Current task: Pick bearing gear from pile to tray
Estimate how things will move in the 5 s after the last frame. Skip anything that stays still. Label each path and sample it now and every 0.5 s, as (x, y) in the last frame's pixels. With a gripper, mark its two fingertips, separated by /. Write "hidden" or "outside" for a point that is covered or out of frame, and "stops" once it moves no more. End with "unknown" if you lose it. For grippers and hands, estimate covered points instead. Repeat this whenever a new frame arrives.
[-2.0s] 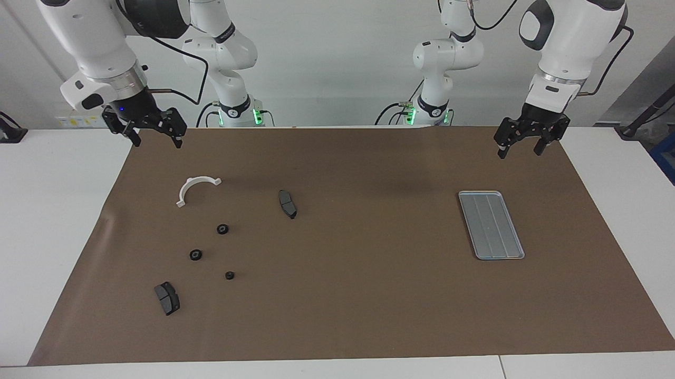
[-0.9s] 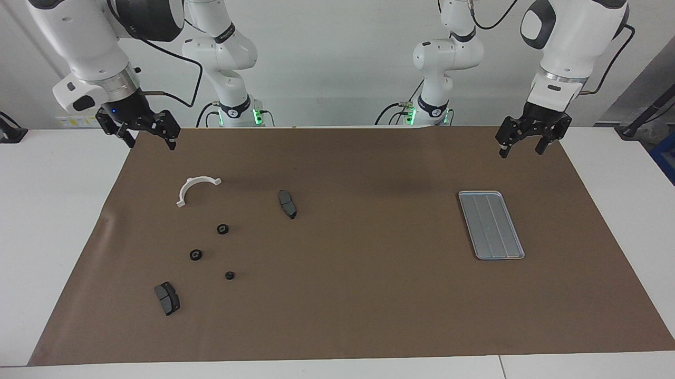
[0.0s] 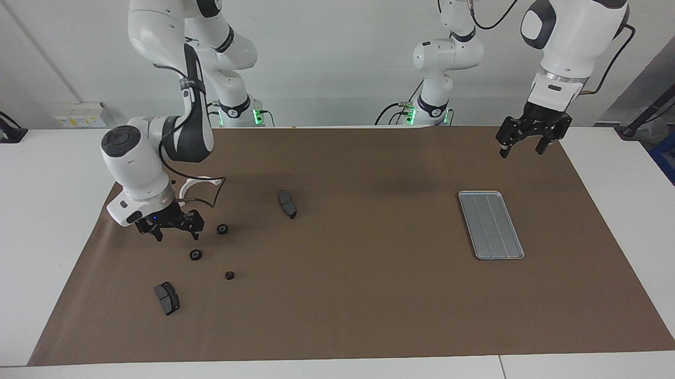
black bearing gear: (195, 255) (195, 255) (195, 255) (195, 255) (195, 255) (195, 255) (195, 255) (197, 254) (231, 239) (301, 226) (343, 223)
robot's right gripper: (163, 240)/(196, 239) (173, 251)/(204, 250) (176, 253)/(207, 252) (180, 256)/(208, 255) (183, 256)/(207, 256) (184, 257)/(205, 256) (187, 257)/(201, 257) (191, 256)/(202, 255) (222, 240)/(234, 241) (298, 228)/(309, 228) (342, 226)/(353, 226)

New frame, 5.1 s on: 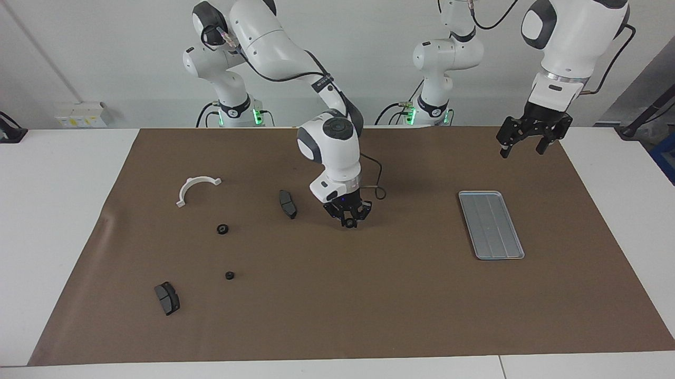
robot's left gripper: (507, 155)/(540, 151) (507, 155)/(540, 151) (507, 155)/(540, 151) (505, 154)/(538, 151) (503, 152)/(536, 148) (500, 150)/(533, 145) (465, 141)/(498, 139) (419, 151)/(451, 149) (374, 183)/(404, 182) (351, 202)/(381, 201) (341, 216)/(370, 213)
robot's right gripper: (344, 225)/(355, 226) (349, 222)/(362, 223) (322, 217)/(350, 222) (229, 217)/(262, 219) (198, 229)/(228, 221) (206, 230)/(234, 221) (209, 229)/(233, 222) (213, 228)/(232, 223) (213, 230)/(230, 225) stops

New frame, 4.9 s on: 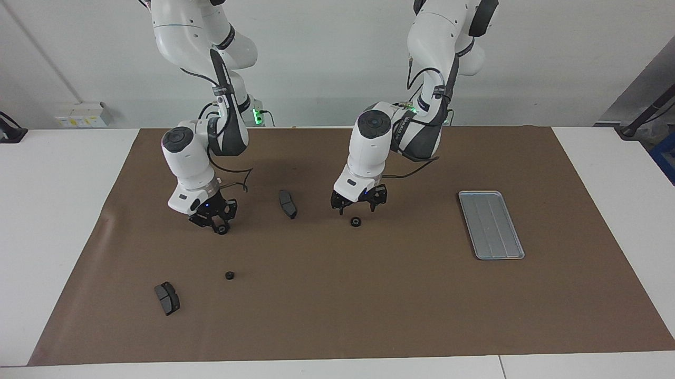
black bearing gear: (355, 221) (355, 221) (355, 221) (355, 221) (355, 221) (355, 221) (361, 223) (396, 228) (463, 226) (492, 228) (489, 234)
black bearing gear: (223, 228) (221, 230) (221, 224) (227, 221) (230, 221) (233, 220) (248, 214) (280, 209) (329, 215) (353, 216) (352, 220)
robot's left gripper: (342, 214)/(371, 211) (341, 222)/(369, 218) (342, 223)/(369, 220) (342, 222)/(368, 220) (345, 223)/(364, 221) (349, 224)/(359, 222) (349, 224)/(360, 223) (394, 231)/(405, 229) (466, 228)/(478, 227) (492, 229)/(502, 229) (483, 231)/(504, 232)
robot's right gripper: (216, 231)/(227, 227) (216, 232)/(227, 229) (215, 224)/(227, 222) (222, 220)/(234, 219) (225, 220)/(236, 219) (228, 220)/(240, 219) (243, 212)/(254, 212) (272, 207)/(284, 207) (327, 215)/(337, 216) (347, 218)/(359, 219) (315, 222)/(343, 227)

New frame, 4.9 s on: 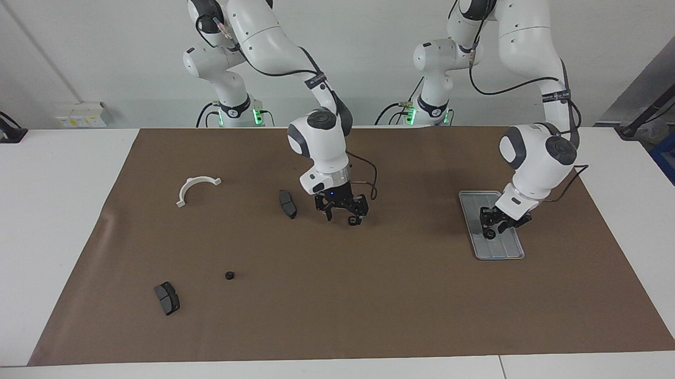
robot's left gripper: (487, 231)/(500, 232) (467, 233)/(494, 234) (401, 226)/(425, 224) (358, 215)/(381, 215) (346, 218)/(368, 219) (342, 217)/(364, 218) (343, 219)/(363, 220) (344, 222)/(364, 224) (345, 222)/(362, 225) (348, 223)/(358, 225) (347, 223)/(357, 224)
robot's right gripper: (331, 220)/(358, 224) (255, 232)/(286, 236) (206, 253)/(239, 253) (207, 273)/(239, 272) (214, 276)/(236, 275) (220, 276)/(235, 275) (223, 275)/(238, 274) stops

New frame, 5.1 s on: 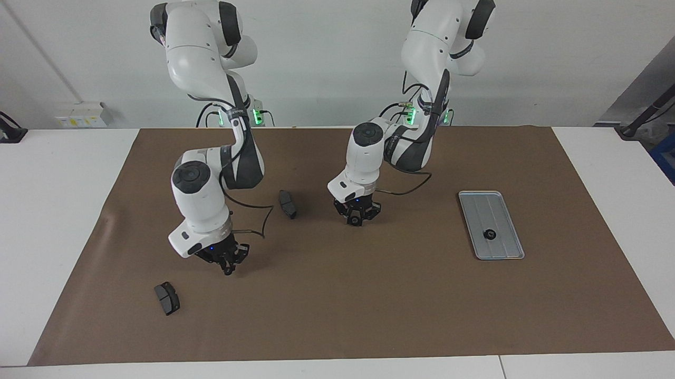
black bearing gear: (354, 220) (432, 238) (501, 224) (493, 212) stops
small black bearing gear: (228, 272) (239, 240) (308, 232) (352, 231) (358, 230) stops
robot's left gripper: (350, 224)/(361, 226) (428, 240)/(439, 241) (502, 226)/(513, 229) (490, 212)/(501, 215) (476, 210)/(502, 215) (414, 220)/(437, 221) (367, 228)/(388, 231) (352, 232)/(371, 236) (347, 226)/(364, 230) stops
robot's right gripper: (224, 266)/(232, 266) (236, 236)/(244, 237) (309, 228)/(316, 229) (350, 228)/(357, 230) (346, 223)/(366, 228) (308, 231)/(337, 238) (224, 226)/(258, 233) (160, 205)/(196, 212) (125, 174)/(163, 180) (127, 145)/(164, 150) (131, 142)/(168, 146)

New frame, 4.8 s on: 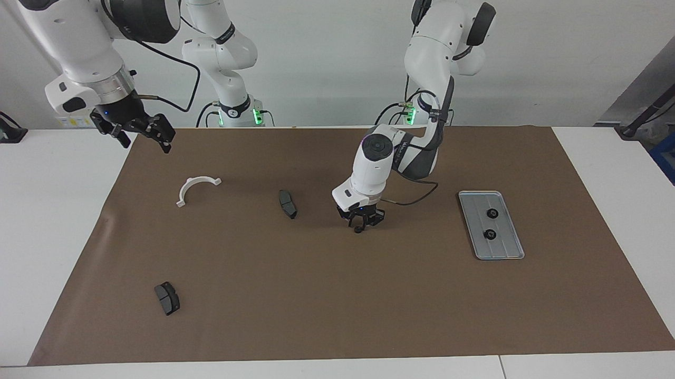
small black bearing gear: (358, 230) (358, 230) (355, 230) (358, 231) (389, 238) (459, 238) (498, 226) (485, 213) (479, 207) stops
robot's left gripper: (350, 226)/(363, 229) (351, 226)/(362, 229) (352, 227)/(360, 229) (352, 228)/(360, 230) (379, 237)/(387, 238) (459, 234)/(467, 237) (500, 223)/(507, 226) (484, 210)/(490, 214) (474, 203)/(492, 213) (483, 197)/(506, 207) (504, 174)/(532, 179)

